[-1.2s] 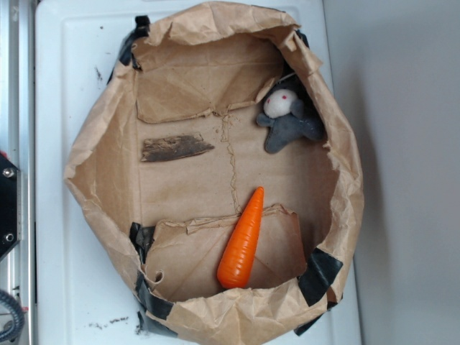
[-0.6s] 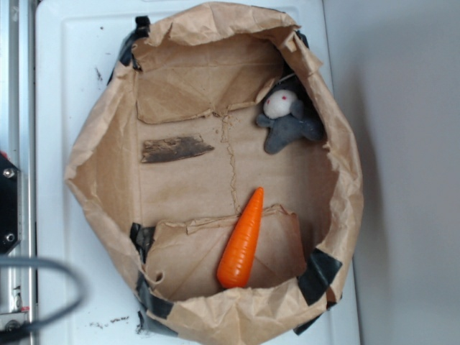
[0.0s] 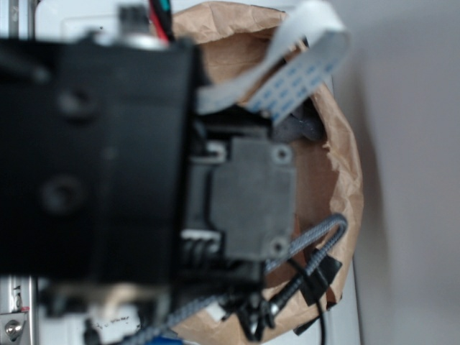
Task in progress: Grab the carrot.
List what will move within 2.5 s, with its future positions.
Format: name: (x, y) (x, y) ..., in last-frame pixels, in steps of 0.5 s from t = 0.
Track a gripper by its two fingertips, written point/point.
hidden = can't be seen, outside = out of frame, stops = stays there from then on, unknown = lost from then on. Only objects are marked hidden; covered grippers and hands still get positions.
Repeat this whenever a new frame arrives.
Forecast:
orange toy carrot: hidden hidden hidden (241, 244) (238, 266) (229, 274)
black robot gripper: (216, 126)/(212, 255) (216, 128)/(213, 255) (234, 131)/(234, 246) (250, 162)/(250, 244) (239, 234)/(237, 281) (219, 255)/(216, 298)

